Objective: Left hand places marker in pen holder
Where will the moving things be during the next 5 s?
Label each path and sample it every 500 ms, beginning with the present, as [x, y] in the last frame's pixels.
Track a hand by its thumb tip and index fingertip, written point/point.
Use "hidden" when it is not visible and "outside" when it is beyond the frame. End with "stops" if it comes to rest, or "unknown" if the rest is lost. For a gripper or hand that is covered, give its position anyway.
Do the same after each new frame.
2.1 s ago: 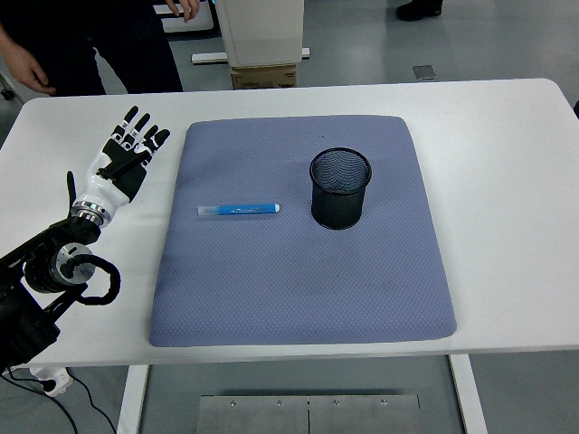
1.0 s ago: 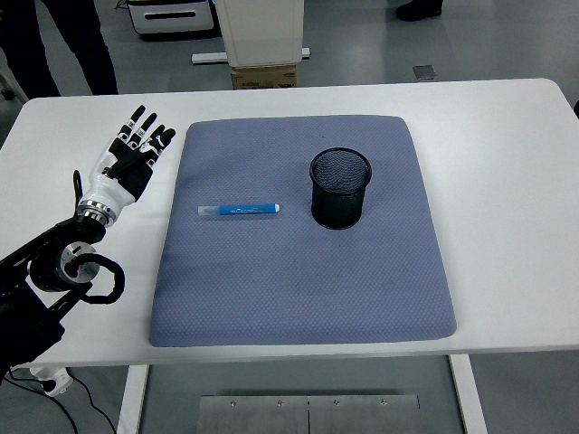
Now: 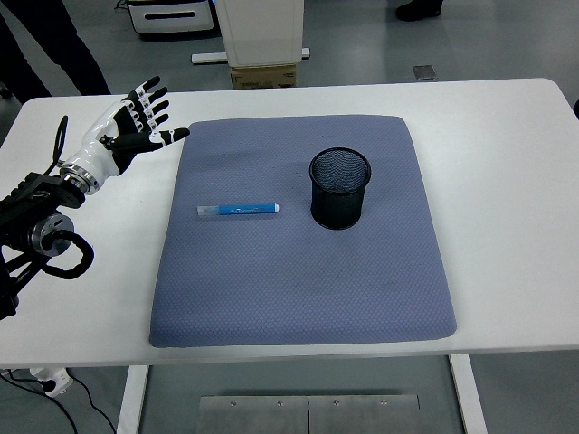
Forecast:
black and white robot hand: [188, 132]/[158, 78] [222, 182]/[220, 112] [228, 218]/[246, 144] [233, 228]/[260, 156] [242, 228]/[271, 157] [239, 236]/[268, 165] [243, 233]/[270, 176] [244, 226]/[267, 187] [244, 222]/[263, 195] [245, 218]/[261, 201] [245, 215]/[258, 206]

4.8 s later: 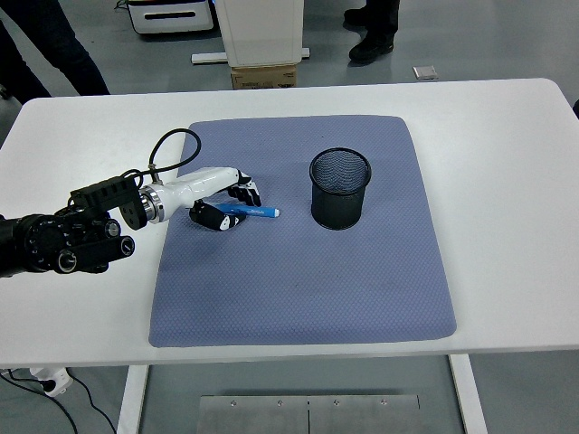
blue marker: [240, 209] [238, 207] [242, 198] [247, 175] [261, 148] [295, 127] [336, 111] [357, 108] [366, 115] [366, 124] [371, 132]
black and white robot hand: [245, 216]/[260, 205] [244, 214]/[257, 207] [248, 204]/[260, 197] [252, 183]/[263, 176] [265, 156]/[276, 147] [298, 135]/[309, 124] [338, 117]/[348, 104] [357, 113]/[365, 97] [366, 121]/[371, 103] [366, 129]/[370, 112] [371, 137]/[375, 120]

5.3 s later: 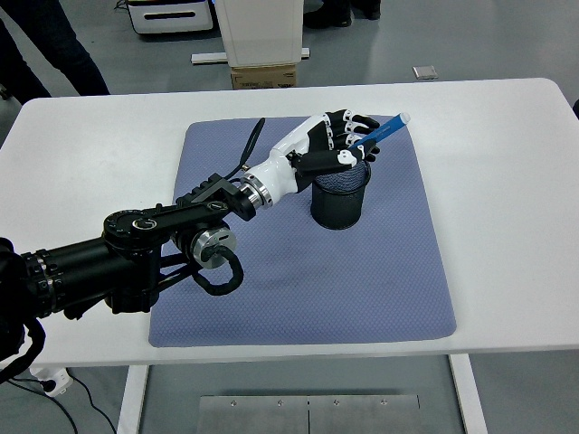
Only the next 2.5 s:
blue marker: [375, 137] [339, 181] stops
black and white robot hand: [375, 142]/[378, 125] [379, 146]/[358, 71] [344, 121]/[319, 51] [268, 118]/[237, 60] [190, 121]/[152, 76] [147, 132]/[108, 93]

